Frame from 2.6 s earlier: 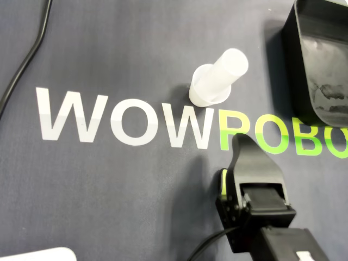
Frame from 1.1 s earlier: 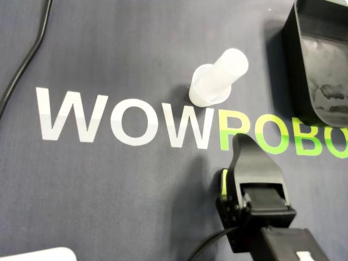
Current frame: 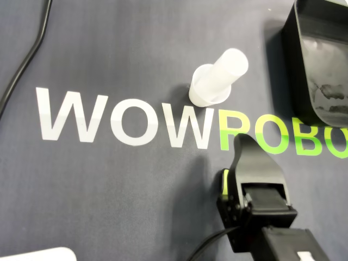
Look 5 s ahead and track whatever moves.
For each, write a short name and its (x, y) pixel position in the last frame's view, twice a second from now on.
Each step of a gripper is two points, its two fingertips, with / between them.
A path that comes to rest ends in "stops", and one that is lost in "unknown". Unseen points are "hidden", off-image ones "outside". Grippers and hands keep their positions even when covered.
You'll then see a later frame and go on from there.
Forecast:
gripper: (225, 150)/(220, 170) (227, 145)/(221, 165) (237, 106)/(237, 126) (239, 71)/(263, 80) (220, 68)/(246, 72) (223, 66)/(250, 70) (219, 71)/(245, 75) (213, 62)/(237, 66) (199, 47)/(222, 52) (192, 48)/(216, 51) (198, 57)/(215, 59)

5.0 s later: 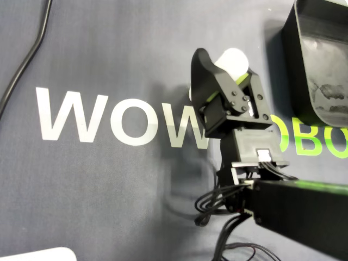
translucent white plastic tube: (221, 74) (223, 73) (225, 73) (252, 57) (298, 31) (344, 4) hidden hidden hidden hidden hidden
gripper: (198, 57)/(215, 59) (204, 56)/(213, 57) (208, 54)/(211, 55) (214, 42)/(218, 43) outside outside outside outside outside outside outside

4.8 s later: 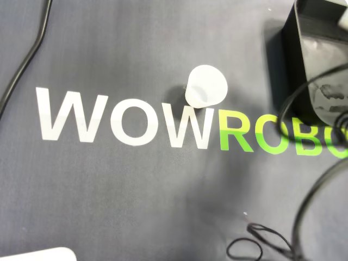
translucent white plastic tube: hidden (267, 37) (256, 44) (228, 54) (223, 57) (218, 69) (218, 76) stops
gripper: outside (266, 5)/(268, 9) (229, 16)/(235, 15) (204, 37)/(208, 36) (199, 43)/(203, 43) (193, 54)/(202, 54) (192, 41)/(215, 40) outside/(273, 6) (271, 59)/(265, 82) (243, 106)/(238, 125) (219, 153)/(217, 170)

